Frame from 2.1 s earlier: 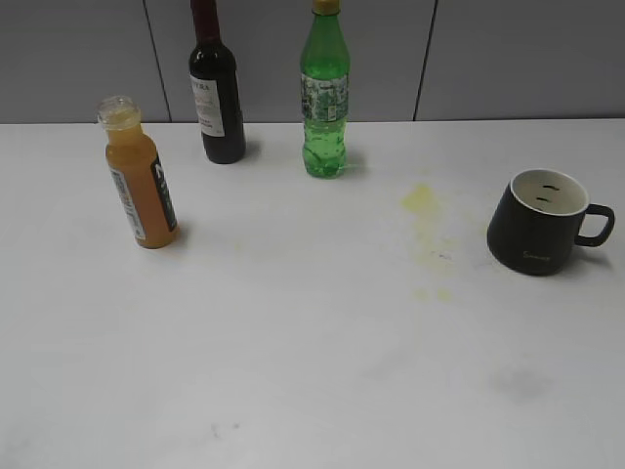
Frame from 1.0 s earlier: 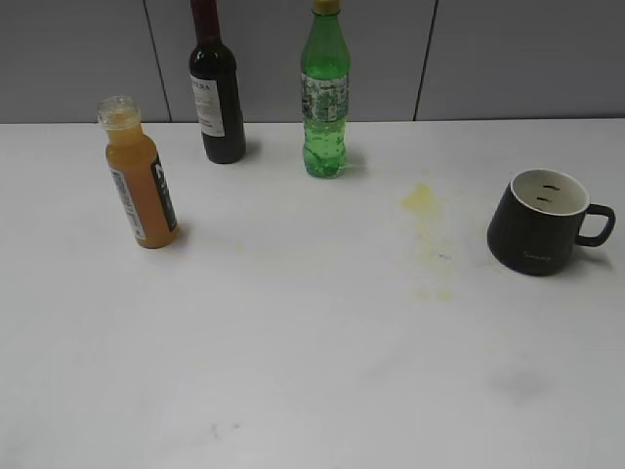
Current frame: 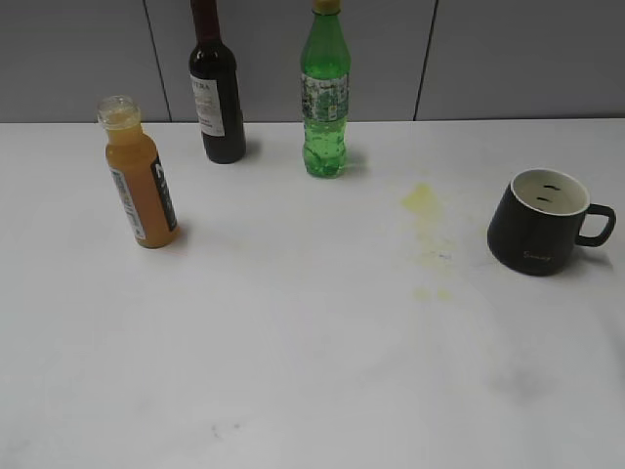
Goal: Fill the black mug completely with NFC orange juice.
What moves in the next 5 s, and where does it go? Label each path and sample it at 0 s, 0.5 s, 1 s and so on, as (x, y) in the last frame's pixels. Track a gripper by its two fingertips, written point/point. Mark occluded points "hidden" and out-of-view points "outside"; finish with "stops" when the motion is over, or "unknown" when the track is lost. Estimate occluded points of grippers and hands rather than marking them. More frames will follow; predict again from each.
black mug: (543, 222) (543, 222) (543, 222) (543, 222) (543, 222) (543, 222) (543, 222) (542, 222) (538, 220) (535, 219) (526, 217)
robot's right gripper: outside outside (622, 262)/outside outside (623, 240)/outside (614, 232)/outside (608, 230)/outside (601, 216)/outside (589, 216)/outside (592, 211)/(598, 211) (588, 193)/(594, 192)

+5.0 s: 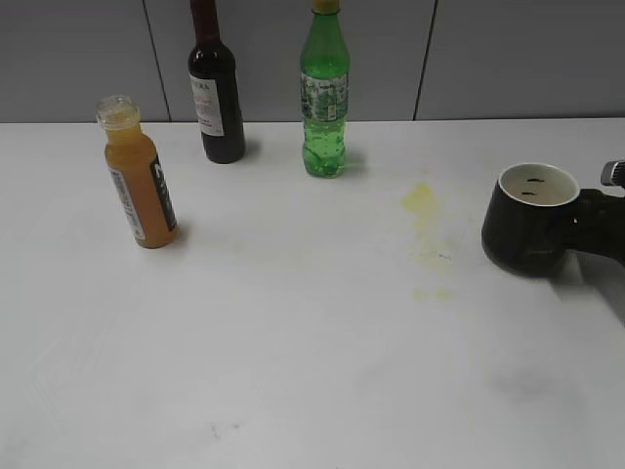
black mug: (536, 219) (416, 193) (356, 230) (320, 253) (320, 264) (321, 271) stops
robot's right gripper: (590, 197)/(595, 197) (470, 153)/(475, 152) (384, 200)/(389, 199) (367, 219)/(372, 218) (366, 224)/(371, 223) (364, 241)/(385, 236) (372, 255)/(414, 246) (406, 276)/(453, 264) (446, 201)/(506, 186) (459, 225)/(523, 205) (436, 255)/(495, 229)

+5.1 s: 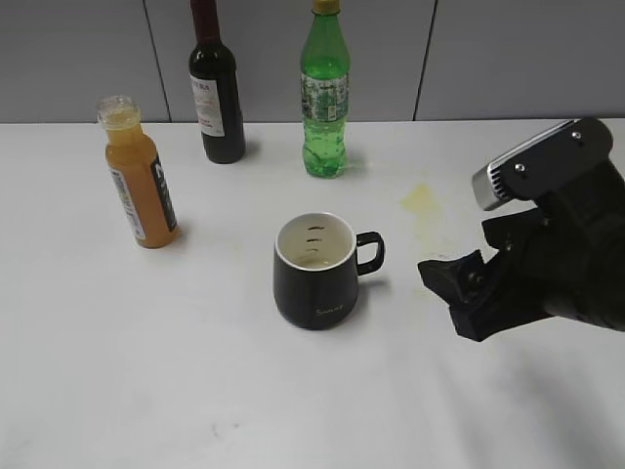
robot's right gripper: (434, 258)/(492, 231) (425, 276)/(479, 241) (418, 297)/(468, 254) (467, 351)/(513, 303) (603, 367)/outside outside outside outside outside stops

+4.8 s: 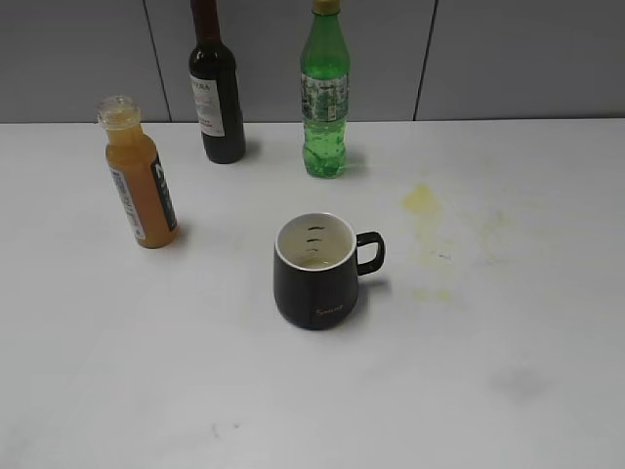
orange juice bottle: (139, 176) (139, 176) (139, 176) (139, 176) (139, 176) (139, 176) (139, 176) (139, 176) (140, 174) (141, 172) (163, 172)
robot's left gripper: outside outside outside outside outside outside/(18, 173) (69, 190)/(127, 208) (110, 176)/(162, 192) (134, 178)/(182, 192) (147, 173)/(188, 185) (157, 175)/(190, 185)

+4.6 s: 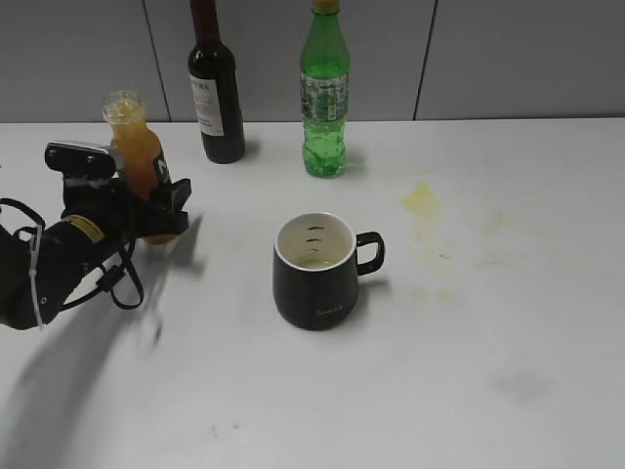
orange juice bottle: (142, 171) (171, 173) (201, 174) (230, 176) (240, 181) (248, 186) (253, 188) (254, 186) (251, 174) stops
robot's left gripper: (154, 175)/(187, 185) (163, 176)/(195, 188) (203, 161)/(231, 184) (239, 186)/(264, 215) (247, 178)/(267, 211) (257, 181)/(271, 219) (252, 174)/(263, 213) (252, 158)/(259, 198) (245, 136)/(252, 175) (243, 126)/(250, 165) (242, 122)/(246, 160)

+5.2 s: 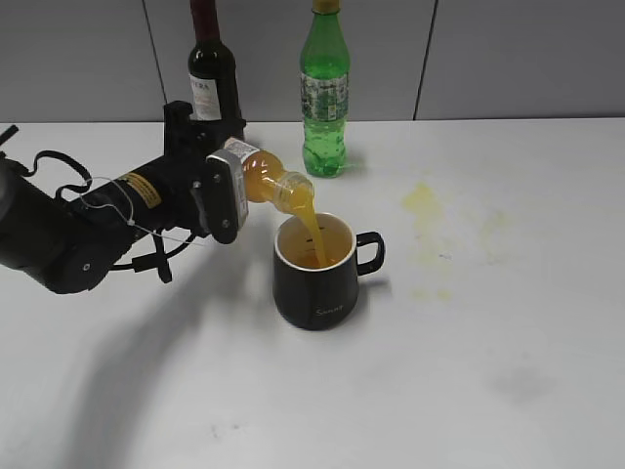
orange juice bottle: (250, 170) (249, 166) (247, 162) (246, 159) (245, 157) (245, 155) (244, 154) (243, 153) (246, 150) (245, 135) (209, 96)
robot's left gripper: (243, 122)/(245, 160) (242, 113)/(244, 150) (244, 111)/(243, 147) (244, 103)/(242, 138) (245, 100)/(241, 133) (248, 96)/(241, 126) (254, 98)/(244, 126) (259, 98)/(247, 124) (259, 97)/(247, 123) (248, 84)/(248, 119) (210, 76)/(241, 110)

